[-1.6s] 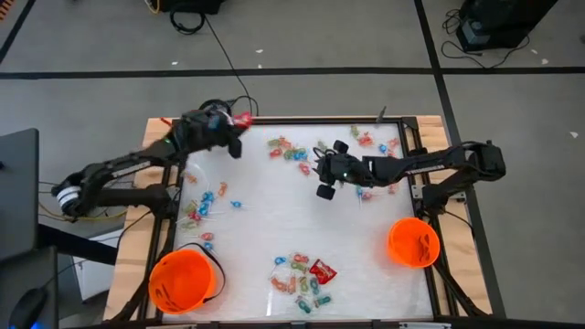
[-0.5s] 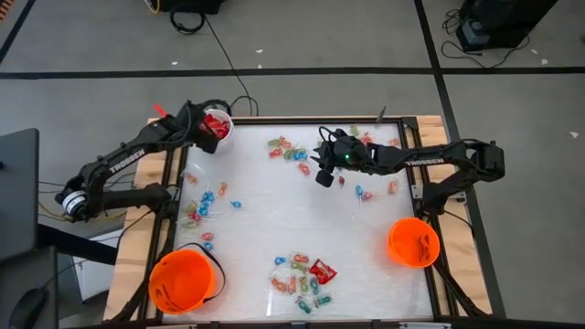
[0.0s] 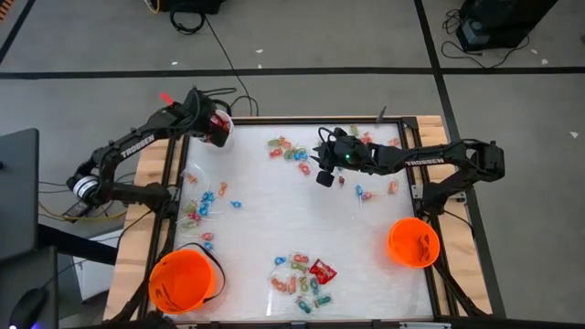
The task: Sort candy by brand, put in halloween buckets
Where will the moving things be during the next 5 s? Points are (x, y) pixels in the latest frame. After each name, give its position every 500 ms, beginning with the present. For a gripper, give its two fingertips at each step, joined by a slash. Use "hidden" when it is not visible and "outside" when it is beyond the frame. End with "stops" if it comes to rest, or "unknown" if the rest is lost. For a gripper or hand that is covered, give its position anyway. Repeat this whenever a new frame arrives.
red candy packet: (323, 271) (323, 271) (323, 271) (323, 271) (323, 271) (323, 271) (323, 271) (323, 271) (320, 271) (309, 256) (294, 223)
red wrapped candy: (301, 259) (301, 259) (301, 259) (301, 259) (301, 259) (301, 259) (301, 259) (301, 259) (301, 259) (295, 252) (292, 246)
robot's left gripper: (207, 125)/(220, 132) (197, 119)/(213, 125) (229, 122)/(239, 132) (231, 136)/(237, 147) (242, 164)/(246, 174) (241, 169)/(245, 179) (254, 182)/(256, 193) (262, 191)/(263, 202) (263, 189)/(263, 202) (262, 190)/(263, 202) (266, 193)/(266, 205)
robot's right gripper: (311, 157)/(314, 150) (321, 160)/(323, 153) (320, 155)/(323, 148) (314, 154)/(317, 148) (323, 172)/(325, 166) (333, 176)/(336, 170) (331, 231)/(328, 224) (329, 258)/(323, 245) (323, 277)/(314, 266) (316, 263)/(315, 261) (289, 205)/(289, 201)

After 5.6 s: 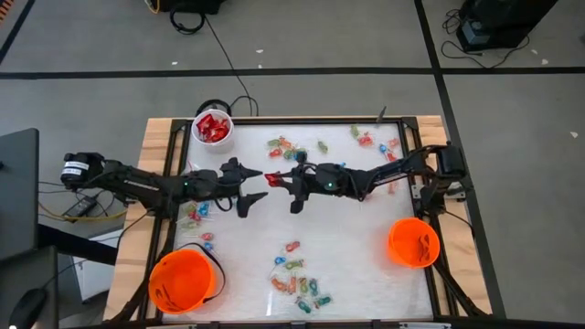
red candy packet: (274, 179) (273, 174) (265, 167) (248, 156) (232, 142) (216, 125) stops
orange bucket with black strap: (182, 281) (182, 281) (182, 281) (182, 281) (182, 281) (182, 281) (183, 271) stops
blue lollipop: (208, 247) (208, 247) (208, 247) (208, 247) (208, 247) (208, 247) (216, 240) (222, 234) (227, 232) stops
pink lollipop: (207, 237) (207, 237) (207, 237) (207, 237) (207, 237) (207, 237) (208, 230) (208, 224) (208, 223) (208, 223) hidden
robot's left gripper: (263, 173)/(269, 193) (273, 166)/(277, 189) (275, 171)/(277, 178) (262, 164)/(263, 166) (213, 127)/(215, 128) (209, 128)/(211, 129) (216, 127)/(217, 128) (211, 129)/(215, 132) (205, 138)/(211, 142) (206, 172)/(211, 177) (206, 224)/(210, 231)
robot's right gripper: (272, 180)/(273, 176) (271, 175)/(271, 171) (271, 170)/(272, 164) (276, 171)/(279, 164) (278, 175)/(281, 168) (281, 177)/(283, 170) (281, 178)/(283, 171) (283, 179)/(284, 172) (283, 179)/(284, 172) (284, 186)/(285, 178) (286, 187)/(287, 180)

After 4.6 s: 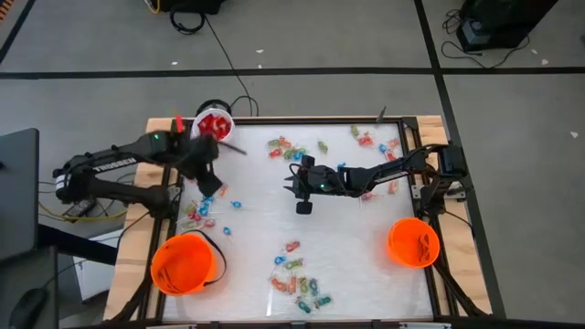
orange bucket with black strap: (184, 264) (183, 268) (182, 280) (182, 284) stops
orange wrapped candy: (191, 178) (191, 178) hidden hidden (191, 178) hidden hidden hidden (245, 181) (279, 198) (283, 198)
robot's left gripper: (208, 179)/(213, 185) (206, 233)/(209, 239) (206, 223)/(209, 228) (197, 177)/(207, 185) (185, 171)/(199, 178) (185, 172)/(198, 177) (190, 178)/(202, 182) (205, 176)/(206, 176) (245, 182)/(246, 184) (275, 200)/(276, 202) (282, 201)/(282, 203)
robot's right gripper: (284, 186)/(285, 179) (286, 187)/(287, 180) (286, 188)/(287, 181) (286, 187)/(287, 180) (288, 187)/(289, 181) (289, 188)/(289, 181) (289, 188)/(290, 181) (289, 188)/(290, 181) (287, 197)/(288, 189) (287, 201)/(287, 192) (287, 203)/(287, 198)

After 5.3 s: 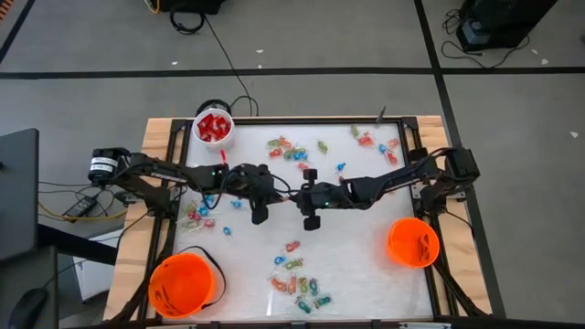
orange wrapped candy: (286, 198) hidden hidden hidden hidden (399, 249) stops
robot's left gripper: (283, 199)/(283, 201) (282, 186)/(283, 198) (282, 187)/(283, 197) (282, 187)/(284, 197) (281, 186)/(283, 196) (280, 189)/(282, 199) stops
robot's right gripper: (291, 197)/(291, 197) (333, 199)/(333, 199) (395, 221)/(395, 221) (418, 242)/(419, 242) (405, 249)/(408, 241) (371, 175)/(377, 168) (354, 141)/(360, 136) (350, 132)/(356, 127) (352, 138)/(357, 134) (359, 143)/(359, 143) (377, 173)/(377, 172)

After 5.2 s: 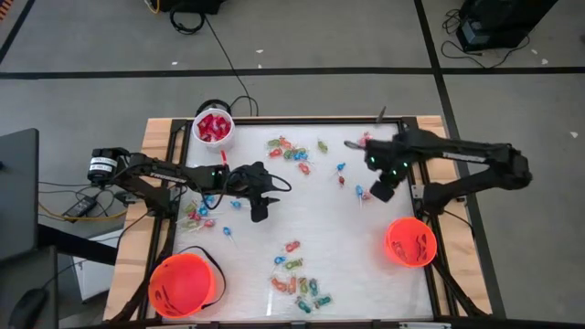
robot's right gripper: (387, 187)/(387, 187) (410, 225)/(410, 224) (404, 238)/(405, 235) (395, 234)/(398, 225) (385, 160)/(392, 155) (383, 151)/(390, 147) (362, 142)/(369, 138) (359, 145)/(370, 138) (361, 148)/(362, 147) (365, 161)/(365, 161) (388, 191)/(388, 191)

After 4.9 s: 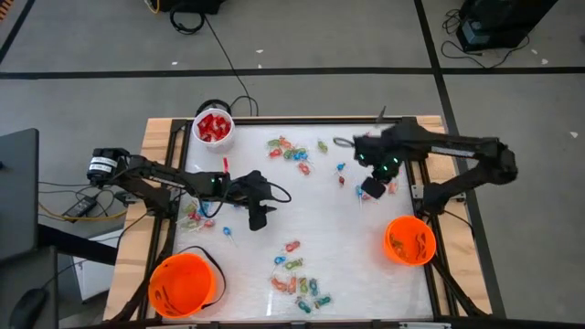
robot's right gripper: (381, 183)/(381, 182) (409, 223)/(409, 223) (403, 236)/(406, 231) (380, 186)/(385, 181) (364, 149)/(368, 145) (369, 145)/(374, 141) (370, 143)/(375, 140) (367, 141)/(367, 141) (368, 142)/(374, 138) (367, 145)/(367, 145) (362, 165)/(362, 165)

